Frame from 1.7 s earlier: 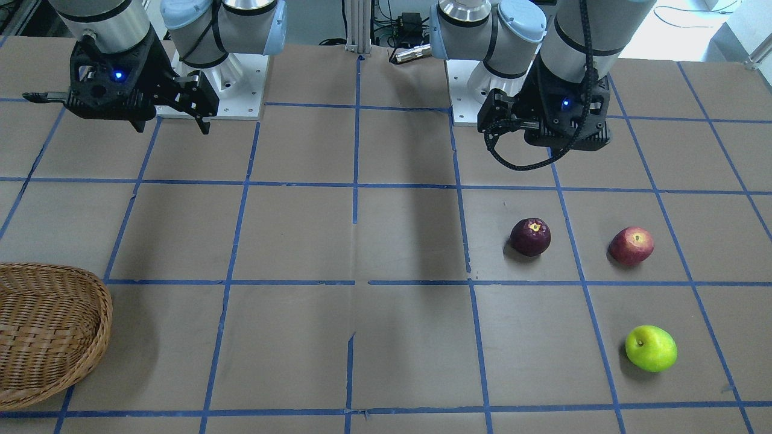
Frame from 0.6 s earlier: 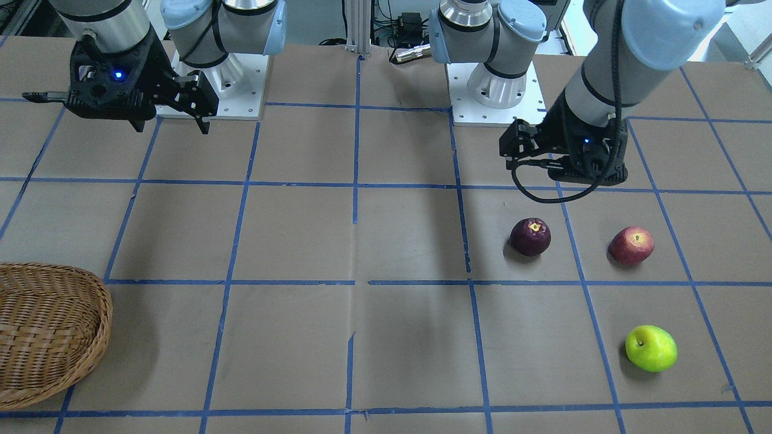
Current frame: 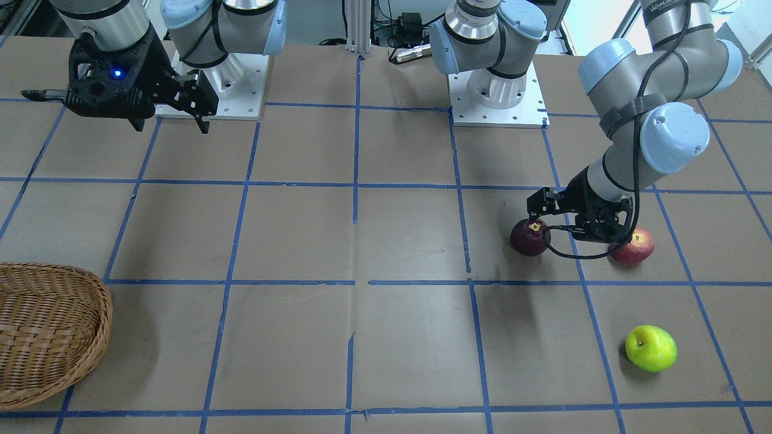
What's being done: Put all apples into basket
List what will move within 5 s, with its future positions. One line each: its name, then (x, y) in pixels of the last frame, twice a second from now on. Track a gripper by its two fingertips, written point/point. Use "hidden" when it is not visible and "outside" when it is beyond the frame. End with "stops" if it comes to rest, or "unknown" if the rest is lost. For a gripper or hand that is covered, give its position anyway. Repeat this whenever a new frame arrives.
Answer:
dark purple apple: (530, 237) (528, 237) (527, 236) (498, 235) (432, 234) (367, 234) (348, 246) (339, 259) (335, 268) stops
robot's left gripper: (574, 221)/(532, 216) (556, 233)/(518, 228) (547, 237)/(511, 233) (521, 233)/(489, 229) (415, 223)/(381, 220) (378, 228)/(343, 222) (395, 236)/(352, 229) (528, 248)/(481, 244) (645, 241)/(600, 231) (660, 243)/(620, 230) (656, 248)/(619, 235)
robot's right gripper: (206, 129)/(146, 127) (206, 130)/(147, 128) (206, 130)/(147, 128) (206, 131)/(146, 129) (205, 131)/(145, 129) (203, 133)/(144, 131) (206, 136)/(148, 134) (219, 153)/(164, 151) (264, 184)/(220, 165) (307, 251)/(270, 228) (325, 282)/(291, 257)

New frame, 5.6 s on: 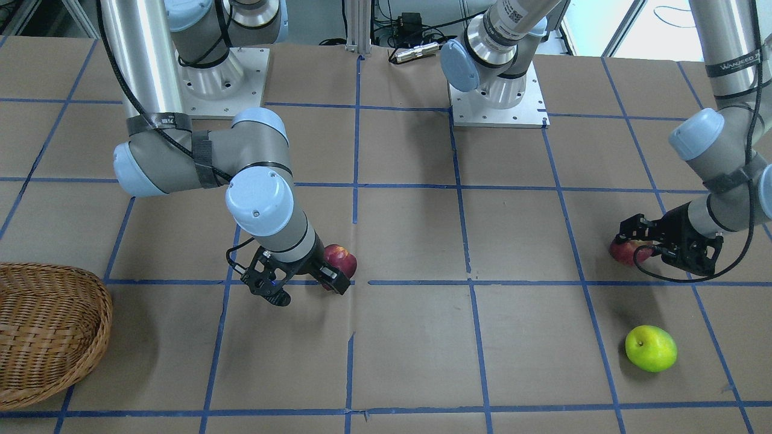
red apple: (631, 246) (574, 237) (517, 229) (463, 222) (426, 226) (389, 230) (363, 232) stops
robot's left gripper: (649, 252)/(616, 240) (627, 259)/(595, 245) (537, 243)/(506, 229) (474, 223)/(442, 212) (410, 222)/(376, 213) (375, 226)/(340, 217) (448, 246)/(404, 238) (625, 285)/(576, 275) (680, 321)/(634, 303) (689, 343)/(647, 324) (677, 354)/(638, 336)
robot's right gripper: (337, 286)/(304, 263) (345, 285)/(312, 262) (343, 282)/(315, 264) (325, 279)/(295, 260) (186, 278)/(151, 258) (29, 282)/outside outside outside outside (106, 285)/(56, 264) (300, 264)/(257, 244)

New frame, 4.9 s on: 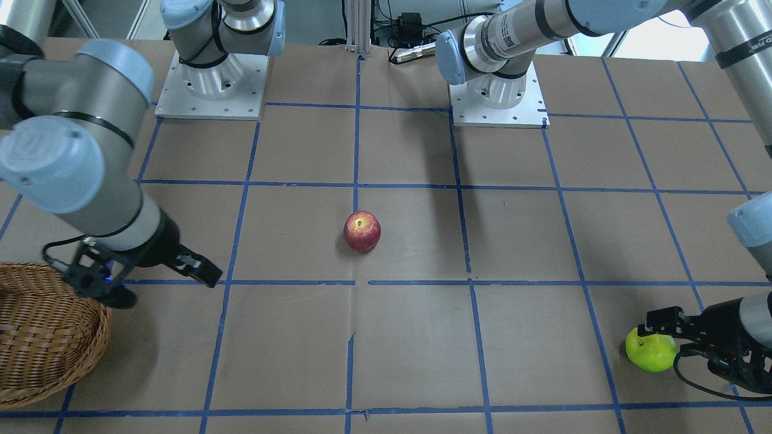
red apple: (362, 231) (362, 231) (362, 231) (362, 232) (363, 233) (358, 236) (285, 258) (114, 292) (29, 311) (9, 319) (0, 328)
green apple: (651, 348) (650, 345) (648, 341) (600, 306) (553, 270) (508, 239) (470, 234) (409, 227) (373, 226) (355, 229) (348, 230)
robot's left gripper: (677, 352)/(638, 334) (673, 356)/(635, 338) (656, 345)/(626, 331) (593, 295)/(561, 283) (540, 251)/(509, 241) (509, 239)/(476, 230) (465, 230)/(432, 226) (407, 223)/(373, 223) (374, 227)/(341, 227) (365, 228)/(327, 228) (385, 237)/(342, 238)
robot's right gripper: (261, 271)/(218, 249) (346, 257)/(307, 235) (369, 253)/(332, 232) (373, 246)/(338, 227) (380, 236)/(349, 220) (363, 245)/(334, 230) (252, 277)/(218, 259) (96, 304)/(54, 289) (9, 322)/outside outside (5, 336)/outside

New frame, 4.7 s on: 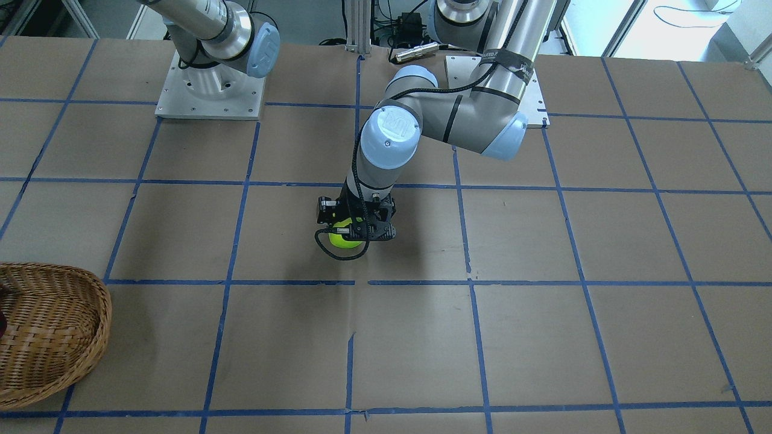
red apple: (0, 323) (0, 332) (1, 341) (1, 348) stops
robot's left gripper: (368, 231)/(326, 232) (409, 238)/(363, 237) (500, 210)/(447, 203) (559, 156)/(500, 150) (564, 153)/(506, 150) (574, 162)/(515, 160) (569, 160)/(512, 157) stops
robot's right gripper: outside (5, 337)/outside (22, 331)/outside (189, 302)/(139, 285) (309, 262)/(269, 238) (341, 242)/(308, 218) (350, 238)/(318, 215) (355, 236)/(323, 214) (356, 235)/(326, 213) (359, 236)/(330, 214) (361, 237)/(334, 218)

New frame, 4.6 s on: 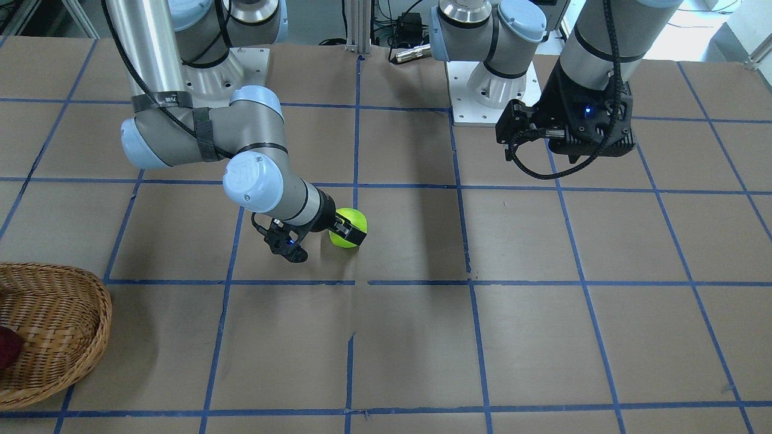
green apple: (347, 228) (338, 235) (330, 243) (266, 257) (130, 281) (69, 302) (54, 312) (47, 321) (40, 333) (35, 346) (36, 344)
robot's right gripper: (360, 235)/(330, 214) (361, 237)/(334, 219) (358, 244)/(330, 225) (285, 270)/(256, 248) (148, 288)/(110, 266) (76, 315)/(35, 290) (60, 332)/(19, 305) (59, 331)/(14, 303) (57, 305)/(10, 276) (75, 245)/(28, 216) (134, 178)/(89, 157)

